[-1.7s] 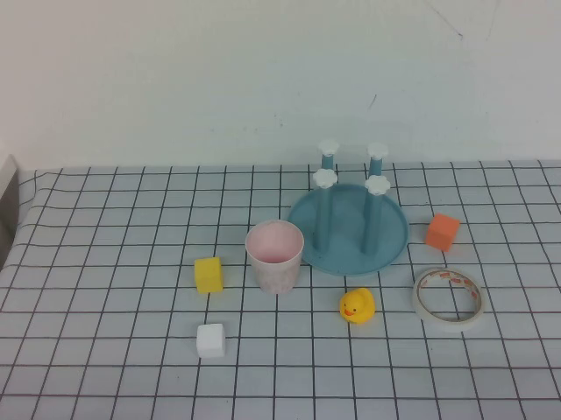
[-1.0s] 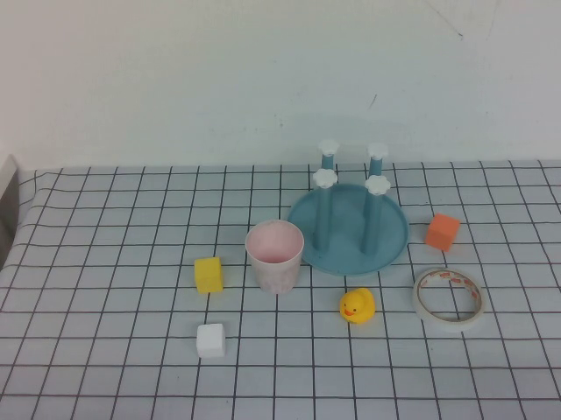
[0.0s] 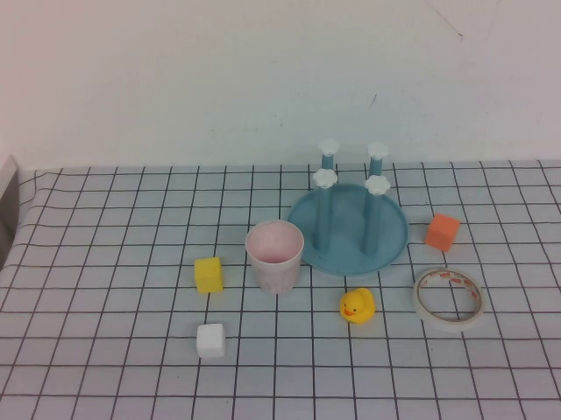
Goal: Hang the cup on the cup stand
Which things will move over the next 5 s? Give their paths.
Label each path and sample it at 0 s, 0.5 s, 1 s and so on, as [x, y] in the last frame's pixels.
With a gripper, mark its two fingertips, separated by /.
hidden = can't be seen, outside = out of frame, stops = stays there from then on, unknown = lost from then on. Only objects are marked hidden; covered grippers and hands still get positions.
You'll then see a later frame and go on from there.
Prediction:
pink cup: [275, 256] [275, 256] [275, 256] [275, 256] [275, 256] [275, 256] [275, 256] [277, 258] [277, 263] [270, 175] [318, 154]
robot's right gripper: outside outside outside outside [509, 288]/[509, 288] [301, 248]/[314, 242] [281, 235]/[306, 228] [286, 254]/[311, 247] [295, 255]/[298, 254] [290, 186]/[291, 186] [343, 130]/[345, 130]

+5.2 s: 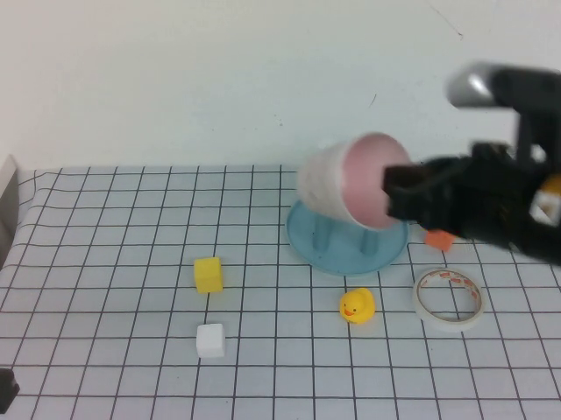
pink cup: [353, 180] [386, 252] [310, 306] [318, 291] [323, 265] [316, 277] [297, 276] [259, 255] [258, 249] [257, 246] [256, 262]
robot's left gripper: outside outside outside outside [177, 275]/[178, 275] [222, 267]/[241, 259] [242, 290]/[238, 243] [262, 287]/[255, 238] [261, 273]/[255, 227] [245, 245]/[245, 210] [237, 238]/[232, 204]
robot's right gripper: [386, 175]/[388, 175] [418, 251]/[419, 251] [347, 284]/[348, 283] [352, 281]/[353, 280] [356, 258]/[357, 258] [359, 256]/[359, 256] [340, 259]/[341, 259] [292, 234]/[293, 232] [291, 234]/[292, 233] [293, 232]/[294, 230] [286, 251]/[287, 249]

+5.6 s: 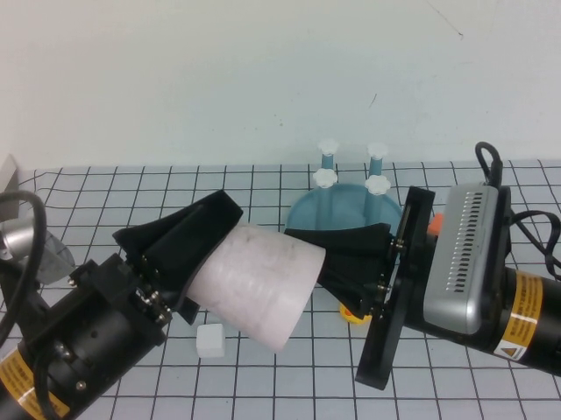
pink cup: [254, 282] [260, 257] [270, 228] [272, 228] [271, 236] [267, 249] [278, 264] [269, 218] [270, 182] [276, 151] [254, 168]
robot's left gripper: [233, 232]/[227, 202] [228, 218]/[223, 194] [220, 212]/[215, 183] [219, 209]/[217, 189] [221, 211]/[222, 193] [226, 217]/[227, 196] [234, 225]/[238, 209] [217, 192]/[221, 178] [247, 91]/[291, 112] [238, 95]/[293, 129] [229, 109]/[284, 145]
robot's right gripper: [288, 242]/[289, 240] [290, 229]/[291, 227] [304, 200]/[305, 199] [302, 203]/[303, 201] [301, 208]/[302, 206] [296, 222]/[296, 220] [293, 229]/[297, 220] [293, 276]/[318, 222] [442, 246]/[449, 234] [435, 385]/[435, 384] outside

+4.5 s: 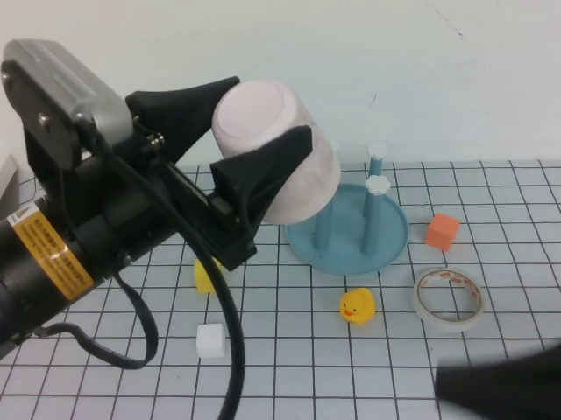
pink cup: [276, 151] [254, 168] [245, 168] [248, 136] [242, 38] [257, 71] [277, 139] [294, 134] [321, 112] [331, 115] [329, 133]
robot's left gripper: [238, 95]/[293, 129] [229, 109]/[284, 145] [210, 119]/[265, 153] [213, 79]/[272, 117] outside/[265, 14] outside [244, 98]/[298, 111] [257, 75]/[310, 97] [310, 67]/[358, 82] [299, 78]/[340, 87] [304, 104]/[343, 112]
robot's right gripper: [435, 385]/[435, 384] outside outside outside outside stops

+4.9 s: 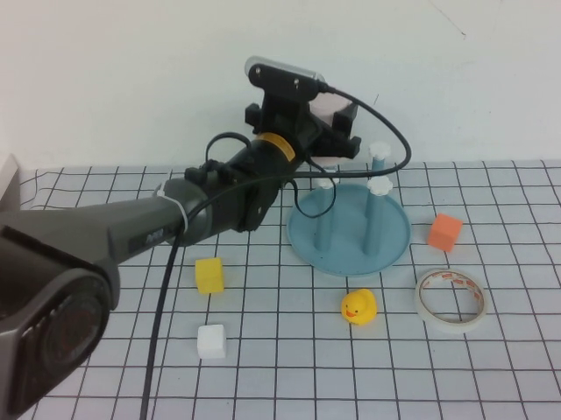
pink cup: [330, 130] [328, 142] [327, 155] [325, 170] stops
robot's left gripper: [304, 97]/[343, 106] [306, 108]/[344, 117] [310, 127]/[352, 136] [267, 29]/[298, 34] outside outside [46, 314]/[46, 314] outside outside outside outside

